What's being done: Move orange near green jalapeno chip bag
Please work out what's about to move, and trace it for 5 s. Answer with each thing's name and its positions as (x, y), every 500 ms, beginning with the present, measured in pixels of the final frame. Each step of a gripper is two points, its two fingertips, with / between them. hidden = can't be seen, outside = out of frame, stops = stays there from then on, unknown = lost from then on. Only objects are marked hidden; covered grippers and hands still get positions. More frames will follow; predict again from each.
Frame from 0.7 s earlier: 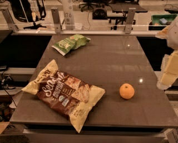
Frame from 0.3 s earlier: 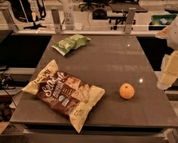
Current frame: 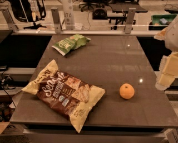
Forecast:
orange: (127, 91) (127, 91) (127, 91) (127, 91) (127, 91) (127, 91) (127, 91) (126, 90) (124, 87) (121, 76) (117, 67)
robot gripper: (155, 37)/(160, 88) (148, 45)/(153, 93) (142, 53)/(148, 100) (136, 61)/(142, 108) (133, 65)/(139, 112) (130, 69)/(136, 113) (127, 78)/(131, 106) (124, 83)/(126, 98) (122, 80)/(123, 95) (119, 71)/(120, 84) (115, 62)/(115, 74)

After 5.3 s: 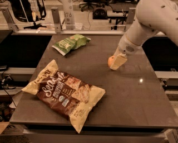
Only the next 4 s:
orange: (114, 62) (108, 58) (102, 54) (97, 52) (92, 50) (88, 49) (86, 48) (84, 47) (83, 48)
robot gripper: (113, 58)/(112, 68) (107, 54)/(106, 64) (102, 50)/(100, 60) (97, 48)/(95, 58) (91, 47)/(90, 56) (88, 45)/(86, 54) (86, 45)/(84, 53) (84, 44)/(82, 53) (82, 43)/(80, 53)

